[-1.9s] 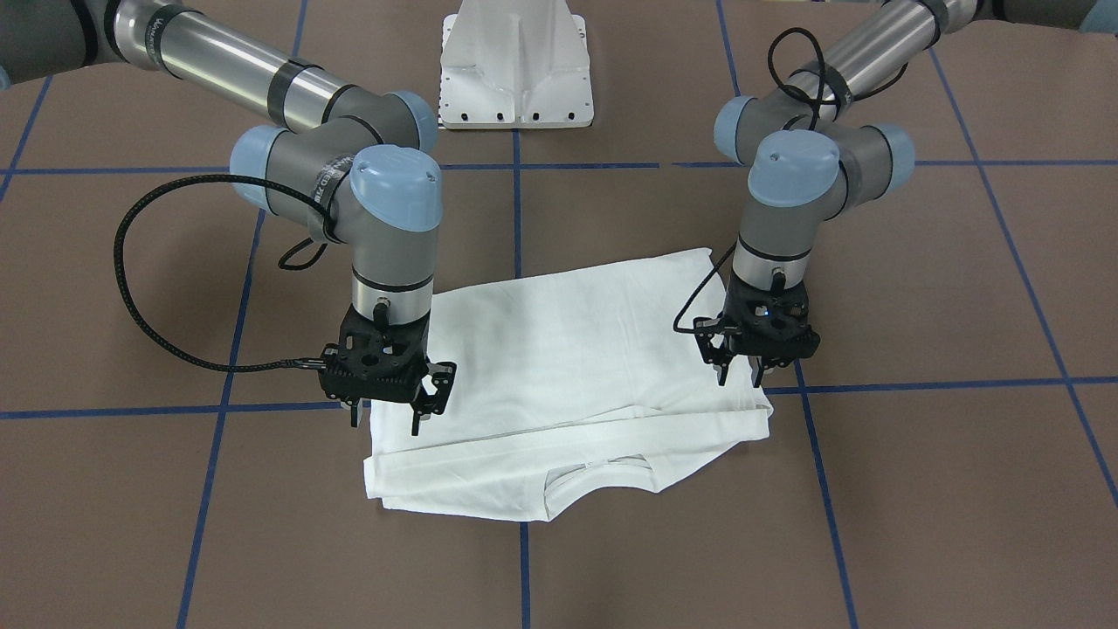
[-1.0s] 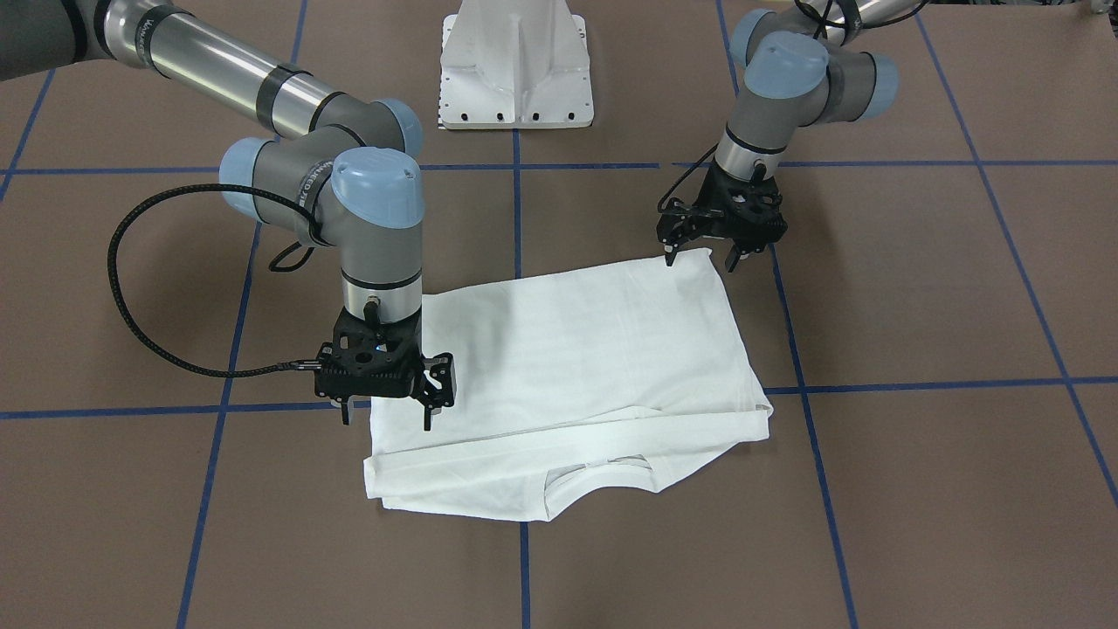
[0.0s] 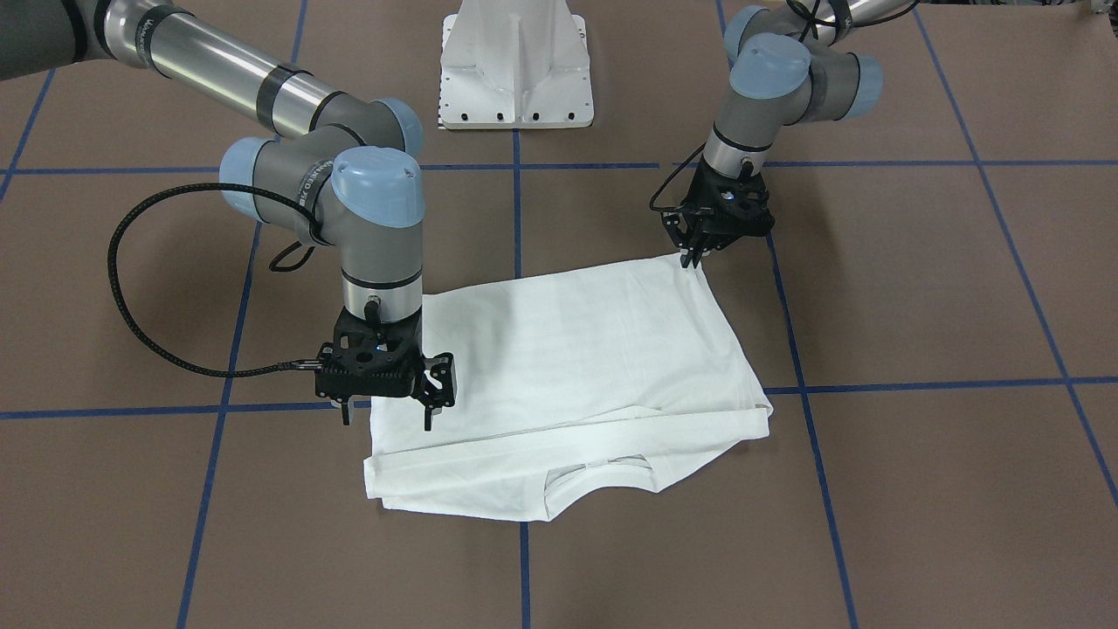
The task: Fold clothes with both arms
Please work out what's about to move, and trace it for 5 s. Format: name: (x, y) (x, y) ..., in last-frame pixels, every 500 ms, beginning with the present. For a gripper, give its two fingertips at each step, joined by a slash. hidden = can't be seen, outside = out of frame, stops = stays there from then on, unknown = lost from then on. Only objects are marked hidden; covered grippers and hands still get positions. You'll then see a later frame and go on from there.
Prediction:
white t-shirt: (564, 386) (625, 391) (683, 397) (701, 419) (720, 442) (727, 451) (727, 451) (727, 451) (725, 450) (723, 448) (672, 433)
robot's left gripper: (694, 266)/(680, 265) (733, 280)/(732, 280) (873, 393)/(872, 393) (900, 548)/(899, 548) (912, 555)/(866, 547) (938, 529)/(858, 515) (942, 520)/(863, 506) (942, 519)/(863, 505) (944, 518)/(865, 505) (944, 517)/(865, 504) (943, 502)/(864, 488)
robot's right gripper: (426, 426)/(353, 421) (427, 427)/(354, 422) (427, 427)/(354, 422) (434, 426)/(361, 421) (491, 414)/(420, 407) (591, 419)/(527, 413) (608, 429)/(561, 425) (604, 431)/(563, 427) (601, 428)/(566, 424) (595, 424)/(593, 424) (549, 376)/(546, 376)

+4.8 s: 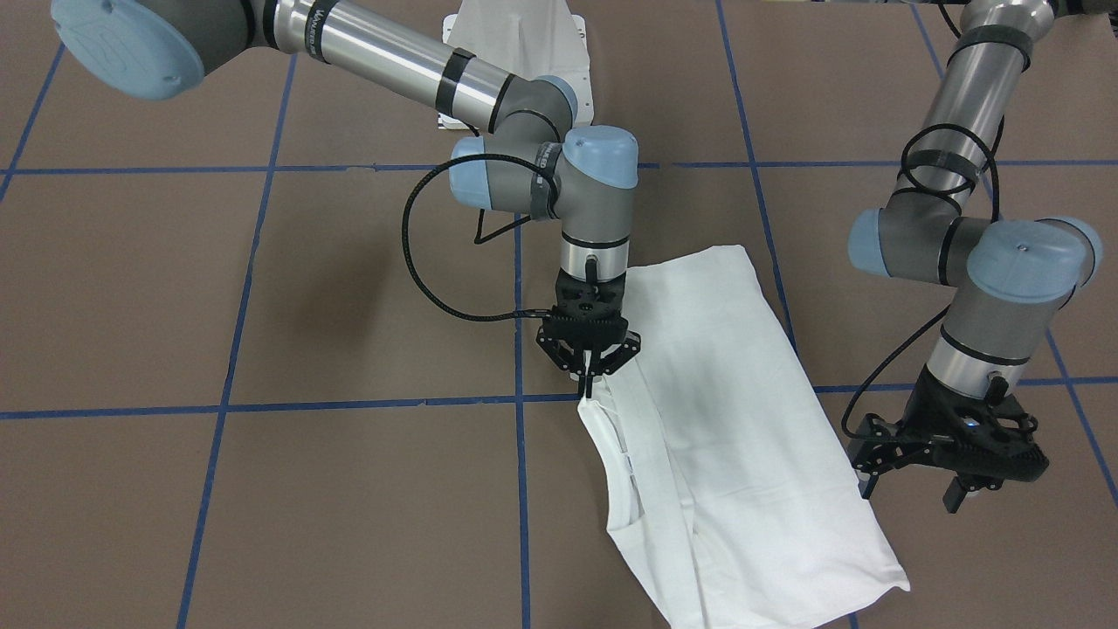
white t-shirt: (721, 447) (599, 412) (561, 397) (533, 385) (533, 384) (533, 384) (531, 384) (524, 384) stops
robot's left gripper: (943, 508)/(864, 494) (941, 500)/(863, 486) (936, 498)/(859, 484) (937, 496)/(859, 483) (937, 496)/(860, 483) (937, 496)/(860, 483) (936, 495)/(859, 482) (934, 494)/(858, 482) (924, 491)/(849, 479) stops
robot's right gripper: (587, 398)/(585, 397) (477, 345)/(474, 345) (417, 298)/(413, 298) (457, 295)/(405, 292) (519, 346)/(456, 337) (502, 363)/(441, 355) (488, 363)/(429, 356) (483, 363)/(423, 357) (477, 365)/(417, 358) (466, 361)/(406, 355) (406, 342)/(343, 336)

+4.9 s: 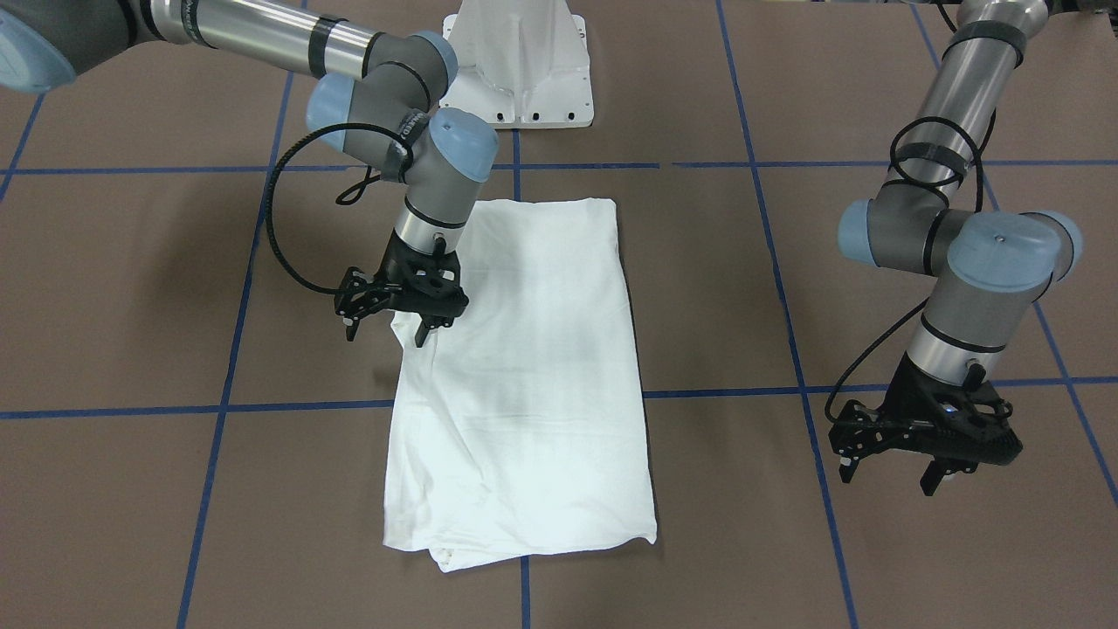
robot's left gripper: (920, 490)/(845, 478) (918, 490)/(843, 477) (856, 442)/(787, 429) (733, 286)/(678, 267) (652, 214)/(603, 207) (631, 214)/(585, 211) (625, 221)/(585, 219) (611, 223)/(581, 221) (594, 222)/(592, 221) stops
robot's right gripper: (416, 344)/(353, 338) (357, 335)/(290, 331) (400, 297)/(331, 303) (400, 247)/(340, 253) (405, 232)/(350, 237) (407, 230)/(353, 235) (410, 229)/(355, 234) (411, 227)/(357, 233) (418, 220)/(368, 221) (445, 205)/(406, 192) (468, 201)/(436, 184)

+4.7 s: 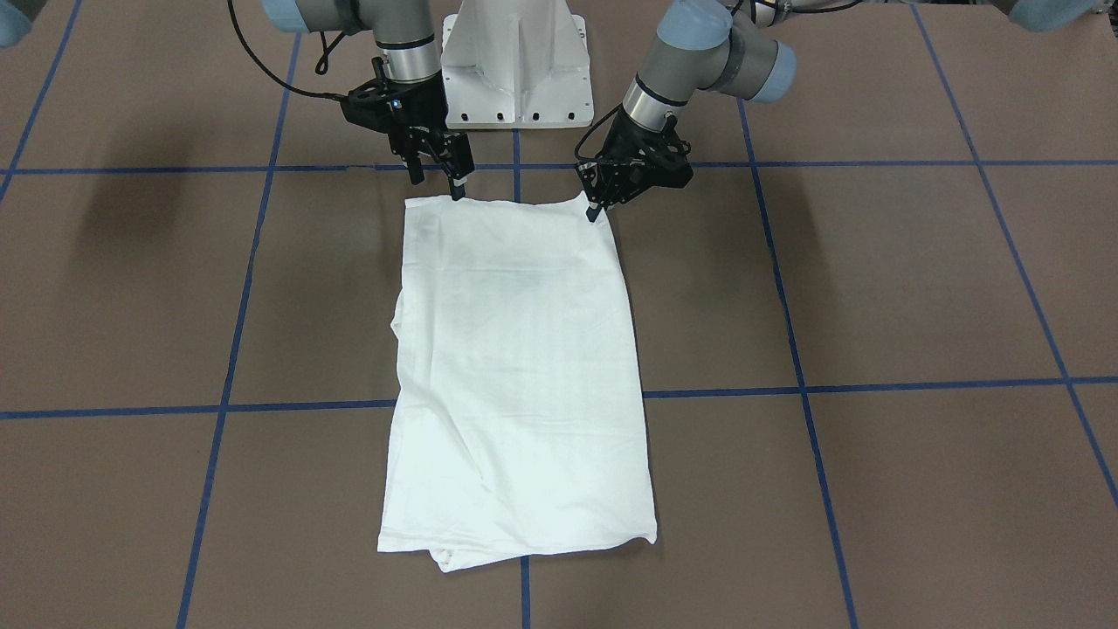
white t-shirt: (517, 384) (517, 384) (517, 384) (517, 384) (517, 384) (517, 384) (517, 384) (517, 384) (517, 384) (517, 384) (517, 354)
robot's right gripper: (458, 200)/(421, 185) (467, 204)/(436, 187) (459, 212)/(435, 195) (469, 217)/(444, 200) (469, 223)/(447, 207) (463, 222)/(449, 212) (470, 216)/(439, 194) (468, 218)/(439, 196) (472, 221)/(446, 202) (479, 224)/(453, 204) (478, 220)/(460, 206)

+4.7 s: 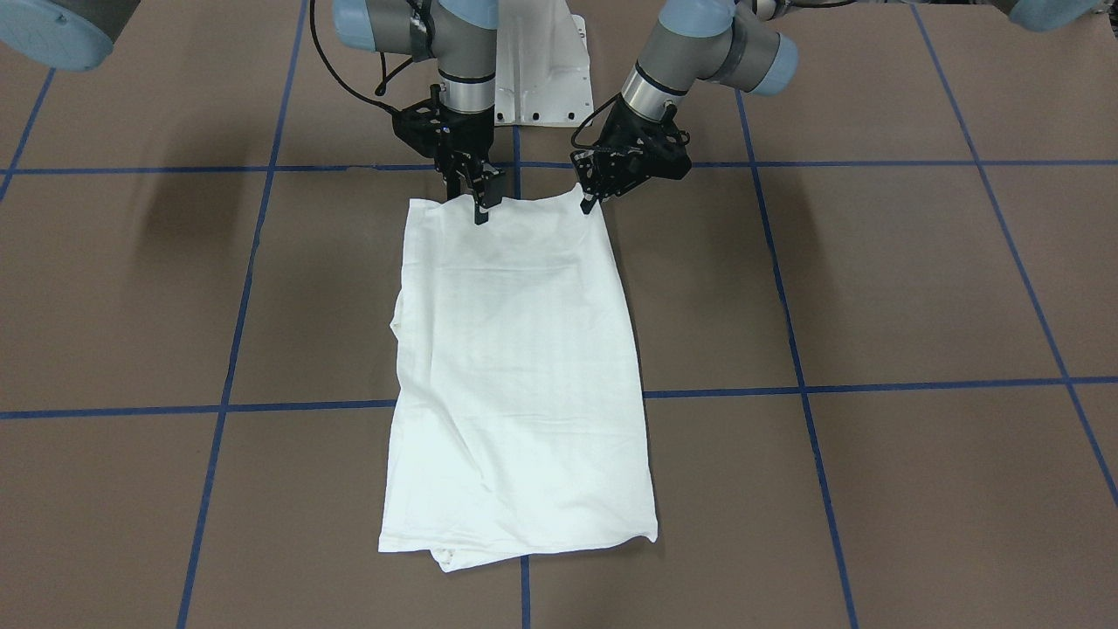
white t-shirt: (517, 384) (517, 340) (517, 295) (517, 251) (525, 263) (534, 277) (540, 287) (544, 294) stops
robot's left gripper: (587, 213)/(585, 212) (586, 212)/(584, 212) (582, 195)/(580, 194) (582, 98)/(580, 98) (591, 96)/(589, 96) (623, 193)/(621, 193) (642, 271)/(640, 272) (647, 301)/(638, 301) (677, 301)/(624, 301) (680, 304)/(619, 295) (710, 313)/(647, 296)
robot's right gripper: (480, 223)/(455, 203) (475, 218)/(463, 209) (464, 211)/(463, 210) (431, 105)/(430, 104) (446, 107)/(444, 106) (482, 189)/(480, 188) (495, 250)/(494, 249) (505, 288)/(485, 279) (513, 303)/(459, 280) (517, 317)/(459, 295) (527, 347)/(475, 329)

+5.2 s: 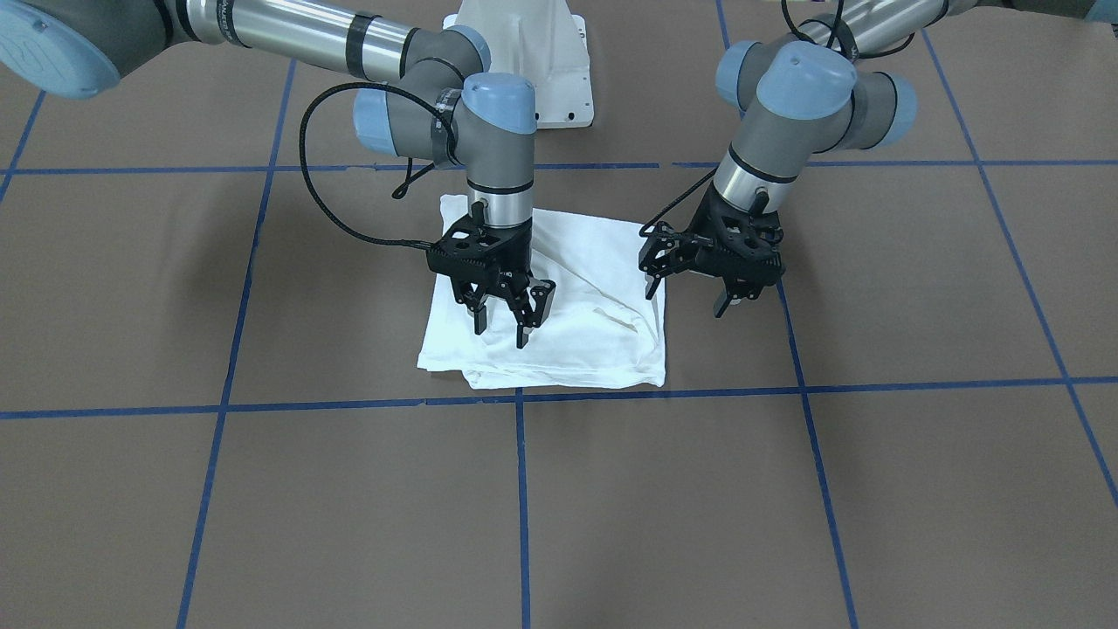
white t-shirt: (545, 297) (545, 297) (545, 297) (545, 297) (545, 297) (545, 297) (545, 297) (536, 302) (527, 308) (514, 317) (501, 326)
robot's right gripper: (521, 346)/(482, 334) (516, 340)/(478, 327) (510, 340)/(472, 327) (509, 344)/(477, 332) (513, 351)/(482, 338) (501, 349)/(475, 338) (489, 343)/(488, 343) (467, 336)/(467, 335) (436, 340)/(436, 340) (411, 356)/(410, 356) (393, 361)/(392, 360)

